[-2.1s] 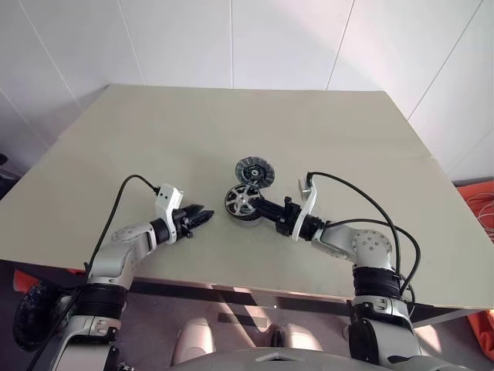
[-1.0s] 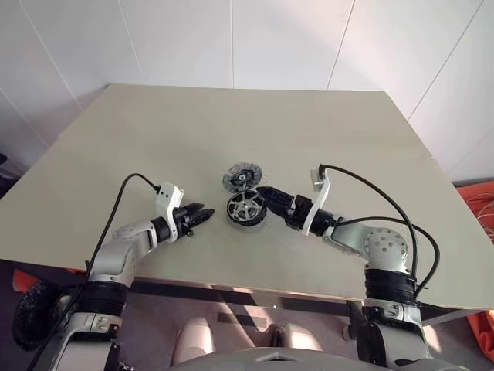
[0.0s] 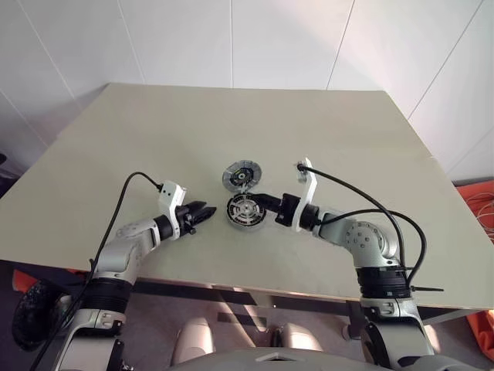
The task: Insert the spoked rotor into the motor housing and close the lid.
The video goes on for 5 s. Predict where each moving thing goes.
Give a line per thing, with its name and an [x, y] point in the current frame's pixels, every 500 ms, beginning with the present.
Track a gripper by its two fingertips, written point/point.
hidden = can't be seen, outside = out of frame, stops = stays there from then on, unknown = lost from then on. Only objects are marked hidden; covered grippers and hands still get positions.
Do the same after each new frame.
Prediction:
spoked rotor: [246, 210] [246, 210] [246, 210] [246, 210] [246, 210] [246, 210] [246, 210] [246, 210] [246, 210] [248, 208] [259, 211]
round motor housing: [246, 213] [246, 213] [246, 213] [246, 213] [246, 213] [246, 213] [246, 213] [246, 213] [246, 212] [247, 210] [258, 213]
round grey motor lid: [242, 176] [242, 176] [242, 176] [242, 176] [242, 176] [242, 176] [242, 176] [242, 176] [242, 176] [247, 176] [260, 178]
left gripper: [207, 202]/[217, 208] [206, 200]/[216, 205] [206, 198]/[216, 203] [207, 191]/[217, 196] [210, 195]/[220, 201] [213, 199]/[223, 206] [215, 202]/[224, 209] stops
right gripper: [249, 196]/[250, 199] [261, 192]/[261, 195] [272, 189]/[273, 191] [282, 182]/[283, 185] [269, 192]/[270, 200] [256, 201]/[258, 216] [248, 208]/[252, 228] [249, 210]/[253, 232] [250, 213]/[253, 232] [252, 218]/[253, 227] [265, 222]/[267, 230]

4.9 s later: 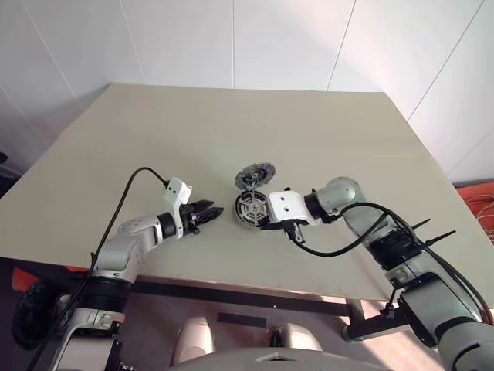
spoked rotor: [253, 209] [284, 220] [285, 215] [284, 217] [283, 217] [283, 217] [283, 217] [283, 217] [283, 217] [284, 215] [286, 212]
round motor housing: [252, 211] [283, 223] [285, 218] [283, 219] [282, 220] [282, 220] [282, 220] [282, 220] [282, 220] [283, 217] [284, 214]
round grey motor lid: [255, 176] [283, 186] [296, 181] [297, 185] [297, 187] [297, 187] [297, 187] [297, 187] [297, 187] [303, 188] [313, 188]
right gripper: [259, 220]/[260, 228] [293, 233]/[294, 240] [285, 222]/[283, 230] [282, 209]/[279, 224] [289, 200]/[292, 222] [291, 202]/[298, 223] [299, 210]/[307, 233] [307, 218]/[315, 243] [307, 210]/[314, 232] [302, 208]/[309, 230] [296, 207]/[305, 230]

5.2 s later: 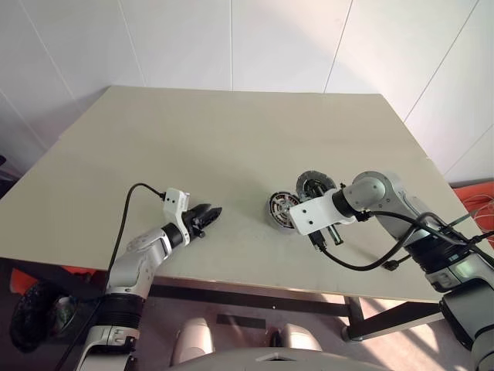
spoked rotor: [287, 210] [290, 214] [295, 218] [293, 218] [293, 218] [293, 218] [293, 218] [295, 217] [298, 216] [300, 215] [293, 213]
round motor housing: [285, 213] [289, 216] [294, 220] [293, 220] [293, 220] [293, 220] [293, 220] [294, 219] [297, 218] [299, 218] [292, 215]
round grey motor lid: [316, 189] [318, 190] [320, 191] [319, 191] [318, 191] [318, 191] [318, 191] [324, 193] [333, 196] [335, 196] [327, 198]
right gripper: [294, 207]/[303, 230] [303, 203]/[313, 226] [313, 198]/[324, 224] [308, 210]/[318, 233] [300, 221]/[304, 241] [301, 224]/[304, 245] [300, 225]/[303, 245] [302, 225]/[305, 243] [304, 224]/[306, 237] [303, 223]/[304, 233] [296, 219]/[297, 226]

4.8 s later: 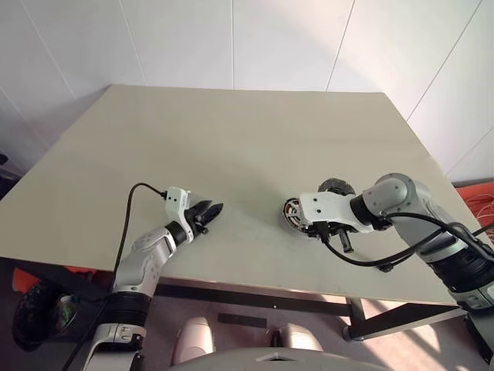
spoked rotor: [302, 215] [280, 210] [258, 205] stops
round motor housing: [300, 217] [279, 212] [258, 207] stops
round grey motor lid: [337, 196] [312, 203] [288, 210] [286, 210] [286, 210] [286, 210] [281, 207] [274, 203] [266, 201] [261, 201] [265, 200]
left gripper: [212, 200]/[224, 203] [213, 200]/[224, 203] [213, 200]/[225, 203] [215, 200]/[226, 203] [214, 195]/[225, 198] [218, 194]/[229, 198] [216, 192]/[227, 197] [213, 191]/[224, 195] stops
right gripper: [302, 222]/[303, 230] [286, 214]/[287, 220] [271, 207]/[272, 211] [268, 166]/[269, 169] [310, 178]/[311, 181] [309, 194]/[309, 197] [293, 192]/[293, 195] [277, 185]/[278, 188] [265, 181]/[266, 184] [262, 181]/[262, 184] [271, 174]/[271, 177]

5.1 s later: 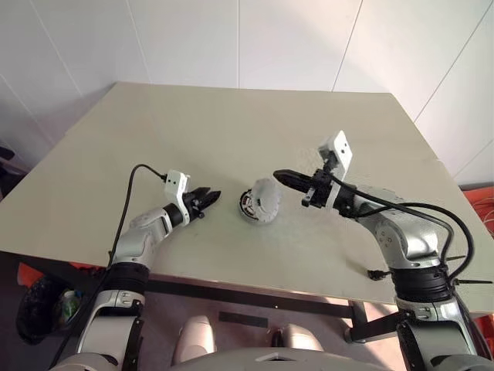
round grey motor lid: [266, 200] [263, 200] [259, 201] [252, 205] [253, 205] [253, 204] [252, 204] stops
left gripper: [211, 188]/[222, 192] [209, 189]/[219, 193] [207, 189]/[217, 193] [214, 192]/[223, 197] [222, 199]/[230, 202] [222, 198]/[231, 202] [217, 193]/[226, 196] [216, 192]/[225, 195] [212, 193]/[222, 196] [207, 194]/[217, 197] [211, 193]/[220, 197]
right gripper: [273, 172]/[273, 175] [265, 177]/[266, 180] [252, 182]/[252, 185] [251, 189]/[251, 192] [254, 187]/[255, 190] [274, 163]/[273, 166] [283, 176]/[279, 183] [269, 172]/[259, 192] [252, 181]/[245, 195] [238, 191]/[235, 196] [244, 185]/[242, 190]

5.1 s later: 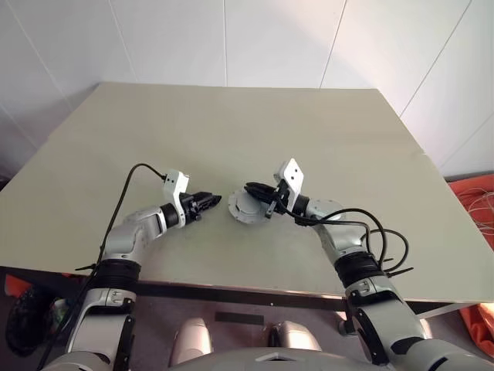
right gripper: [246, 183]/[244, 188] [256, 178]/[252, 188] [252, 180]/[240, 208] [248, 184]/[236, 211] [250, 188]/[237, 213] [251, 187]/[238, 212] [251, 189]/[240, 210] stops

